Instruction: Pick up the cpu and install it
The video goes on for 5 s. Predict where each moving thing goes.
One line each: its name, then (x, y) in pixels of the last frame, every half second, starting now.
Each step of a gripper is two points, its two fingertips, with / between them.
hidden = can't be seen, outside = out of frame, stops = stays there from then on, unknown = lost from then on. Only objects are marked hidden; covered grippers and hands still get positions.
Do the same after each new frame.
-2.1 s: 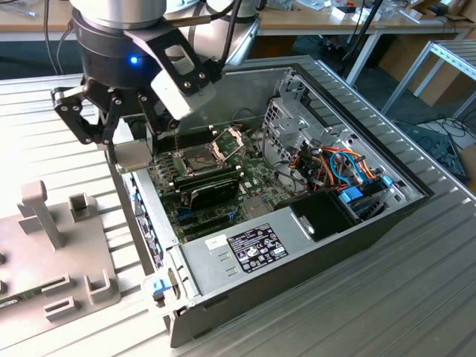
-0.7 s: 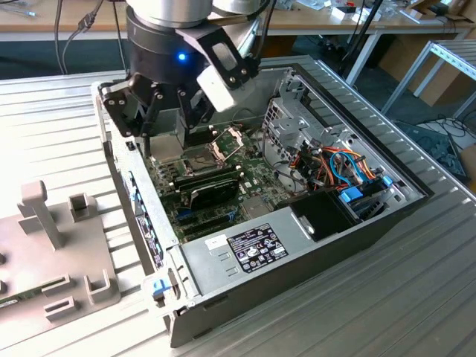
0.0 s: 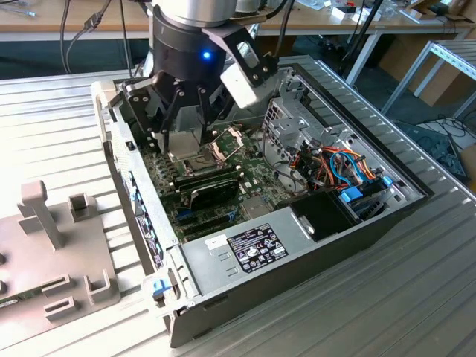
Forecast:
silver square CPU: (183, 145) (191, 143) (196, 142) (196, 142) (196, 142) (199, 142) (202, 141) (205, 141) (208, 140) stops
gripper: (197, 141)/(167, 148) (206, 139)/(177, 145) (209, 138)/(180, 144) (209, 138)/(181, 144) (209, 138)/(181, 144) (210, 138)/(181, 144) (214, 137)/(186, 143) (218, 136)/(190, 143) (220, 136)/(192, 142) stops

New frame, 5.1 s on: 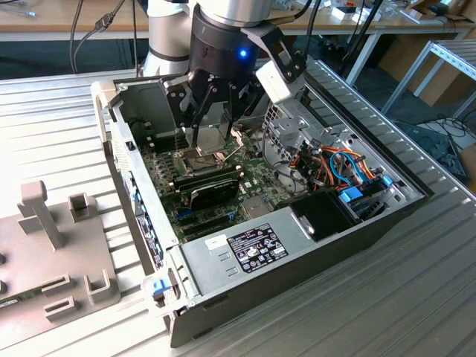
silver square CPU: (210, 140) (212, 139) (214, 139) (215, 139) (217, 139) (220, 139) (224, 139) (227, 139) (229, 138) stops
gripper: (222, 135)/(194, 142) (223, 135)/(195, 141) (226, 135)/(199, 141) (226, 134)/(199, 141) (228, 134)/(201, 140) (230, 134)/(203, 140) (236, 134)/(209, 140) (240, 134)/(215, 139) stops

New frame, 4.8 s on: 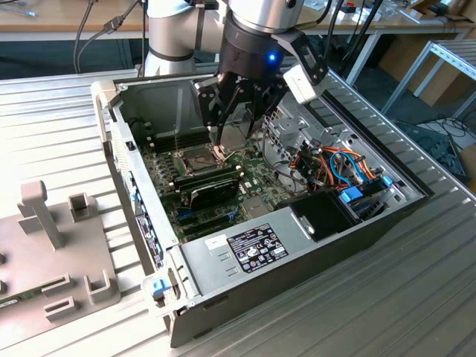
silver square CPU: (232, 138) (231, 137) (231, 136) (230, 135) (229, 134) (229, 133) (228, 132) stops
gripper: (242, 134)/(217, 139) (243, 134)/(217, 139) (243, 134)/(217, 139) (242, 133)/(217, 139) (240, 131)/(214, 136) (238, 129)/(213, 135) (238, 129)/(213, 134) stops

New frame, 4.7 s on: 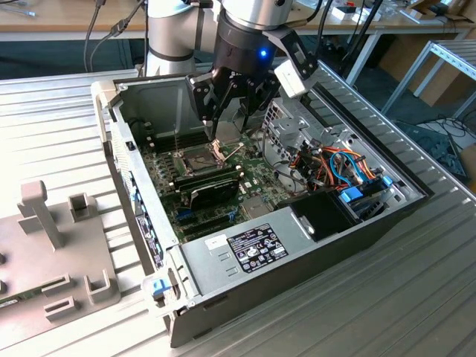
silver square CPU: (227, 132) (225, 130) (222, 127) (220, 125) (218, 125) (215, 129) (214, 131) stops
gripper: (237, 128)/(213, 134) (234, 125)/(210, 130) (233, 122)/(208, 127) (230, 120)/(206, 124) (227, 121)/(205, 126) (225, 124)/(203, 129) (223, 126)/(201, 131) stops

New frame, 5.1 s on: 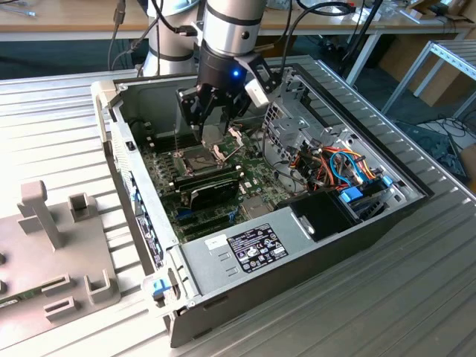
silver square CPU: (212, 135) (211, 139) (209, 141) (207, 142) (206, 144) (205, 145) (205, 145) (205, 146) (204, 147) stops
gripper: (222, 130)/(200, 135) (221, 135)/(200, 140) (219, 137)/(198, 142) (216, 137)/(196, 142) (215, 138)/(195, 143) (214, 140)/(195, 144) (214, 140)/(195, 145) (214, 141)/(194, 145) (213, 142)/(193, 147) stops

